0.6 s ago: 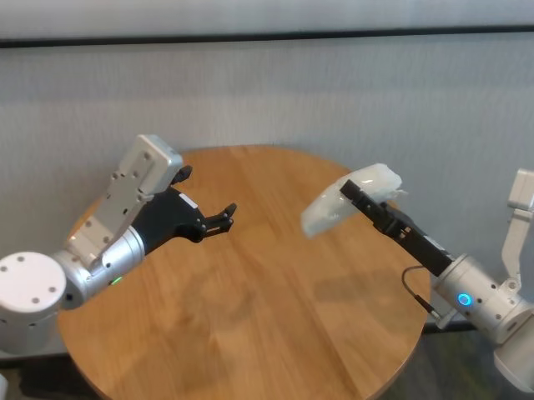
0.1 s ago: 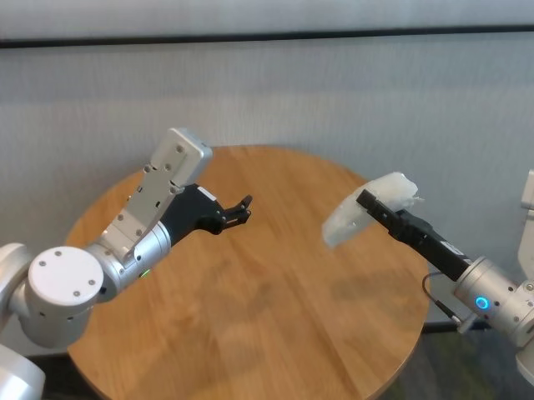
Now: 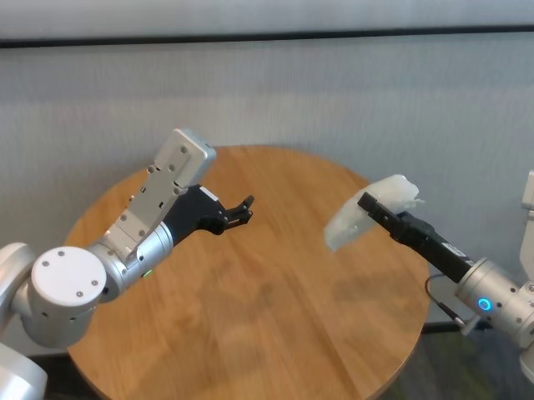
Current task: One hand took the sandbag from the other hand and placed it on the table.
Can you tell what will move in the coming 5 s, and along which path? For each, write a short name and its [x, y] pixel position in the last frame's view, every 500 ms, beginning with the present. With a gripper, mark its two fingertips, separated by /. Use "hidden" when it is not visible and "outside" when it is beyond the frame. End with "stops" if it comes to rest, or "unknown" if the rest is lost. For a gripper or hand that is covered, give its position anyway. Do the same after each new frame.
white sandbag: [370, 211] [374, 231] [377, 251] [371, 262] [366, 265] [363, 257] [360, 246] [346, 242] [314, 244] [311, 244] [309, 244]
robot's right gripper: [366, 195]/[379, 198] [372, 222]/[388, 223] [368, 238]/[386, 236] [357, 246]/[375, 243] [352, 253]/[370, 249] [350, 255]/[370, 251] [346, 256]/[374, 251] [344, 256]/[377, 250] [344, 256]/[377, 249] [344, 255]/[377, 249] [333, 246]/[367, 236]

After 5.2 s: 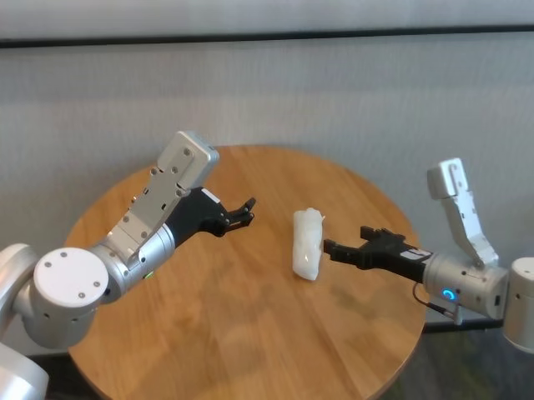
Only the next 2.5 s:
robot's left gripper: [211, 150]/[254, 186] [198, 147]/[243, 181] [173, 154]/[221, 184] [152, 165]/[200, 191] [141, 168]/[189, 194] [141, 169]/[189, 195]
robot's right gripper: [322, 238]/[356, 225] [295, 219]/[331, 201] [268, 199]/[306, 178] [244, 192]/[283, 169] [236, 198]/[273, 175] [237, 202]/[274, 178]

